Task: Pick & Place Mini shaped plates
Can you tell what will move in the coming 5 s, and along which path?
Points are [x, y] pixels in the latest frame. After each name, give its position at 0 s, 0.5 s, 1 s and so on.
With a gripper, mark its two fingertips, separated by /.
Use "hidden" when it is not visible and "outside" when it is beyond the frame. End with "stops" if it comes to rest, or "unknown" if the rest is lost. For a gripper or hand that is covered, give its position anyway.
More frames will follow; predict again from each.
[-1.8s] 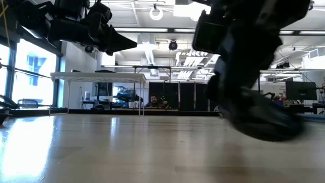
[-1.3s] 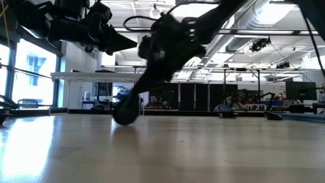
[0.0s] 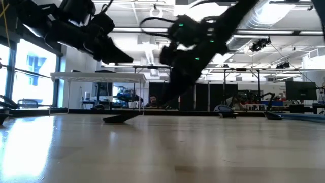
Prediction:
dark teardrop-shaped mini plate: [122, 118] [122, 118] [122, 118] [122, 118] [125, 105] [119, 81] [107, 57] [96, 58] [86, 65] [83, 69] [81, 70]
robot's left gripper: [133, 60]/[133, 60] [125, 89]/[125, 89] [127, 106]/[125, 105] [124, 118]/[121, 118] [122, 115]/[122, 115] [133, 66]/[133, 66] [109, 51]/[109, 51] [88, 59]/[88, 59] [81, 64]/[81, 64] [79, 67]/[79, 67] [77, 67]/[77, 67]
robot's right gripper: [160, 103]/[160, 104] [189, 75]/[189, 76] [201, 68]/[201, 68] [202, 67]/[202, 67] [202, 66]/[202, 66] [203, 66]/[203, 66] [204, 65]/[204, 65] [206, 67]/[206, 67] [210, 64]/[210, 64] stops

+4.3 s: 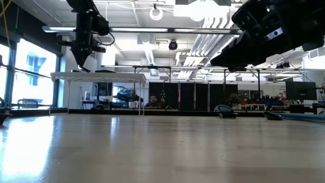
dark teardrop-shaped mini plate: [84, 69] [82, 70] [80, 70] stops
robot's left gripper: [80, 67]/[80, 67] [77, 67]/[77, 67] [77, 67]/[77, 67] [75, 67]/[79, 68] [81, 67]/[83, 67] [87, 68]/[87, 68] [87, 68]/[87, 68] [88, 71]/[88, 71] [95, 56]/[95, 56] [127, 55]/[127, 55] [126, 53]/[126, 53]
robot's right gripper: [212, 63]/[212, 63] [213, 63]/[212, 63] [212, 63]/[212, 63] [212, 63]/[212, 63] [212, 63]/[212, 63] [213, 63]/[212, 63] [213, 63]/[212, 63] [213, 63]/[212, 63] [213, 65]/[213, 65] [214, 65]/[213, 66] [258, 74]/[254, 79]

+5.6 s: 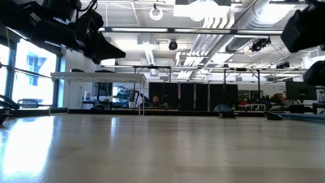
dark scalloped mini bowl: hidden hidden hidden hidden hidden [312, 80] [177, 94] [133, 113] [134, 116] stops
robot's left gripper: [126, 54]/[126, 54] [125, 54]/[125, 54] [125, 54]/[125, 54] [123, 58]/[123, 58] [122, 61]/[122, 61] [122, 61]/[122, 61] [122, 62]/[122, 62] [117, 72]/[117, 71] [115, 73]/[115, 73] [107, 84]/[107, 83] [114, 102]/[117, 101]
robot's right gripper: outside outside outside outside outside outside [188, 90]/[188, 91] [143, 107]/[143, 107] [144, 88]/[146, 90] [178, 83]/[179, 84] [194, 81]/[194, 81]

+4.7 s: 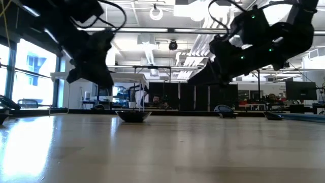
dark scalloped mini bowl: [134, 116] [132, 116] [130, 116] [128, 115] [126, 113] [124, 115] [125, 96] [120, 62] [112, 45] [105, 45] [102, 47]
robot's left gripper: [110, 88]/[112, 86] [120, 108]/[123, 107] [120, 111]/[122, 110] [116, 105]/[119, 104] [116, 116]/[119, 116] [117, 117]/[119, 116] [119, 98]/[119, 98] [116, 57]/[116, 57] [111, 38]/[111, 38] [103, 43]/[103, 43] [99, 44]/[99, 44]
robot's right gripper: [188, 83]/[188, 83] [195, 80]/[195, 80] [194, 76]/[194, 76] [194, 75]/[194, 75] [193, 74]/[193, 74] [193, 73]/[193, 73] [193, 73]/[193, 73] [194, 74]/[194, 74] [195, 76]/[195, 76] stops

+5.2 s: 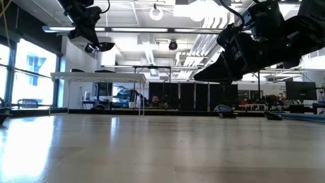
dark scalloped mini bowl: [102, 47] [105, 56] [108, 66] [104, 64] [104, 68] [103, 72] stops
robot's left gripper: [98, 45]/[98, 45] [101, 56]/[101, 56] [102, 65]/[102, 65] [102, 58]/[102, 58] [97, 66]/[97, 66] [96, 67]/[99, 66] [109, 54]/[110, 54] [131, 50]/[131, 50] [134, 53]/[134, 53] [135, 56]/[135, 56] [135, 56]/[135, 56]
robot's right gripper: [195, 78]/[195, 78] [196, 80]/[196, 80] [196, 80]/[196, 80] [196, 80]/[196, 80] [196, 80]/[196, 81] [197, 80]/[197, 80] [198, 84]/[198, 84] [197, 83]/[197, 84] [198, 80]/[198, 80] [239, 90]/[242, 91] [254, 100]/[261, 100]

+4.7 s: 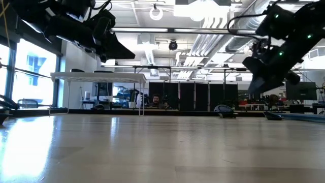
dark footed mini dish: [227, 115] [227, 115] [227, 115] [227, 115] [227, 115] [225, 115] [218, 112] [186, 104] [156, 107] [144, 113] [142, 117]
robot's right gripper: [249, 93]/[255, 93] [246, 96]/[253, 98] [235, 101]/[242, 103] [234, 109]/[241, 110] [234, 114]/[239, 115] [232, 114]/[236, 115] [227, 111]/[228, 112] [200, 96]/[200, 96] [154, 99]/[154, 99] [154, 112]/[156, 113] [166, 91]/[167, 91]

